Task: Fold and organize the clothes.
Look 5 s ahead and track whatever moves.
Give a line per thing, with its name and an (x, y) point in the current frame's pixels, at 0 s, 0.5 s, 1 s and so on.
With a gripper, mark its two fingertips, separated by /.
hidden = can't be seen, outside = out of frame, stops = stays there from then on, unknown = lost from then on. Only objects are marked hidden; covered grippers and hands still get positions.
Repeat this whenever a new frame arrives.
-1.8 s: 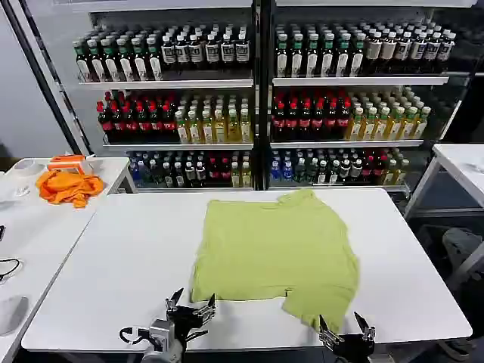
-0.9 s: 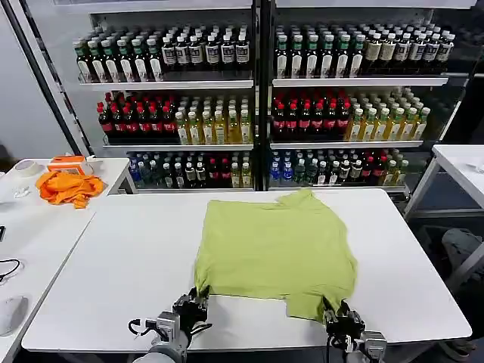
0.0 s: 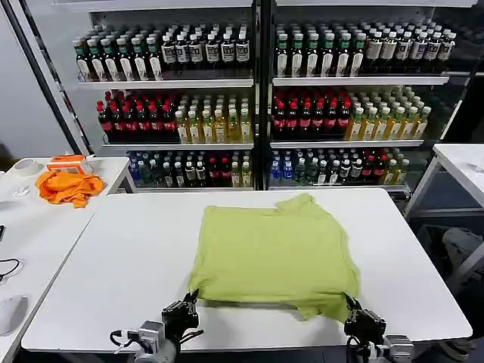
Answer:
lime green t-shirt: (277, 256) (276, 250) (276, 245) (275, 241) (276, 241) (276, 241) (276, 241) (276, 245) (277, 251) (278, 256) (278, 265)
robot's left gripper: (197, 291)/(197, 291) (201, 282)/(202, 282) (208, 270)/(208, 270) (198, 258)/(222, 263) (195, 251)/(219, 254) (197, 259)/(222, 262) (210, 264)/(211, 264) (210, 267)/(210, 267) (206, 268)/(207, 268) (202, 279)/(202, 279) (187, 303)/(215, 307)
robot's right gripper: (351, 284)/(351, 284) (347, 258)/(347, 258) (340, 251)/(340, 251) (339, 254)/(339, 254) (329, 257)/(355, 254) (343, 266)/(369, 264) (349, 270)/(349, 270) (348, 269)/(348, 269) (353, 273)/(353, 273) (357, 295)/(357, 295) (345, 306)/(374, 302)

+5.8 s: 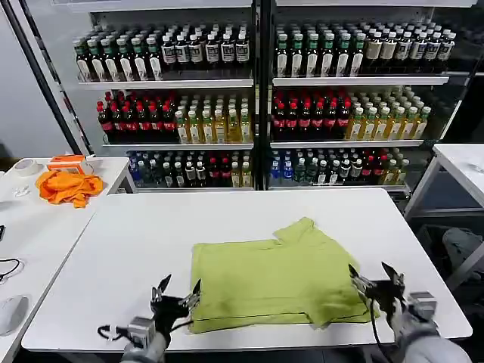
lime green t-shirt: (278, 280) (278, 280) (278, 280) (278, 280) (278, 280) (278, 278) (278, 277) (278, 284) (278, 291) stops
robot's left gripper: (174, 273)/(201, 277) (180, 251)/(205, 254) (199, 245)/(199, 245) (202, 246)/(203, 246) (204, 243)/(205, 243) (202, 236)/(202, 236) (199, 239)/(200, 239) (203, 253)/(204, 253) (201, 265)/(210, 266) (190, 264)/(215, 268) (192, 273)/(218, 275)
robot's right gripper: (335, 249)/(361, 248) (305, 226)/(327, 225) (307, 225)/(307, 225) (307, 226)/(307, 226) (308, 224)/(308, 224) (315, 215)/(315, 215) (327, 222)/(327, 222) (341, 244)/(341, 244) (327, 254)/(353, 256) (324, 261)/(350, 261) (327, 271)/(354, 271)

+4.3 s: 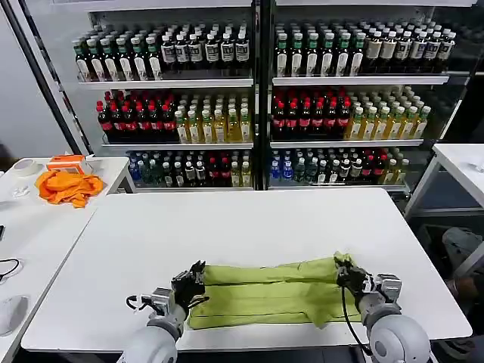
lime green t-shirt: (278, 293) (278, 293) (278, 293) (278, 293) (278, 293) (254, 287) (212, 279) (209, 276) (225, 278) (227, 281) (227, 281)
robot's left gripper: (192, 263)/(217, 267) (190, 267)/(215, 270) (192, 280)/(218, 281) (204, 288)/(205, 288) (206, 292)/(207, 292) (182, 270)/(182, 269) (123, 248)/(124, 248) (174, 241)/(175, 241) (224, 256)/(240, 245) (245, 267)/(264, 260) (201, 271)/(222, 265)
robot's right gripper: (323, 259)/(348, 260) (326, 267)/(353, 267) (326, 274)/(353, 274) (327, 275)/(355, 275) (328, 272)/(356, 273) (335, 260)/(363, 261) (334, 257)/(361, 257) stops

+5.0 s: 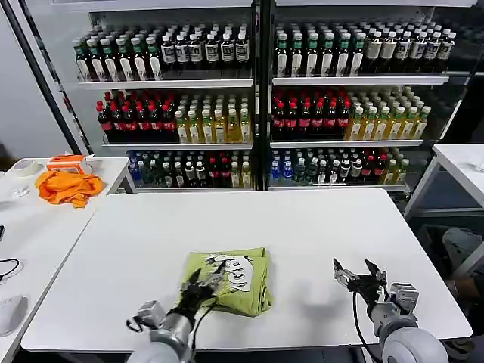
lime green t-shirt: (227, 281) (227, 281) (223, 280) (205, 276) (187, 271) (170, 268) (160, 267) (161, 266) (200, 265) (218, 267) (221, 268)
robot's left gripper: (201, 271)/(222, 265) (183, 279)/(205, 273) (195, 271)/(195, 271) (206, 274)/(206, 274) (203, 271)/(203, 271) (126, 237)/(126, 236) (128, 239)/(129, 239) (194, 256)/(195, 256) (232, 249)/(256, 256) (208, 232)/(234, 233) (159, 242)/(186, 237)
robot's right gripper: (332, 258)/(360, 259) (334, 259)/(362, 260) (335, 261)/(363, 262) (335, 261)/(363, 262) (336, 259)/(364, 260) (333, 253)/(361, 254) (332, 256)/(359, 256) (334, 259)/(362, 260) (329, 257)/(357, 257) (297, 247)/(322, 247) (252, 260)/(275, 262)

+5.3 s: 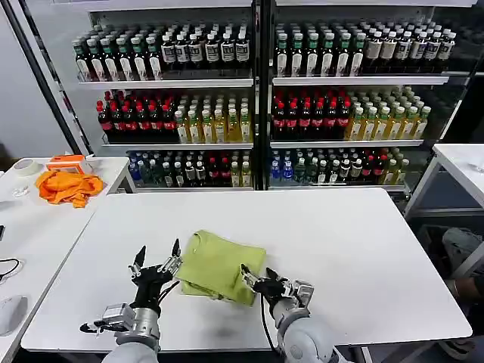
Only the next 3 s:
lime green t-shirt: (221, 268) (223, 267) (235, 260) (261, 247) (273, 242) stops
robot's left gripper: (151, 248)/(178, 242) (145, 253)/(173, 246) (147, 256)/(175, 250) (154, 258)/(182, 252) (157, 259)/(185, 253) (165, 256)/(194, 254) (163, 254)/(194, 254)
robot's right gripper: (251, 267)/(254, 267) (254, 257)/(254, 257) (269, 242)/(269, 242) (293, 227)/(293, 227) (291, 220)/(312, 211) (313, 225)/(339, 218) (341, 249)/(370, 246)

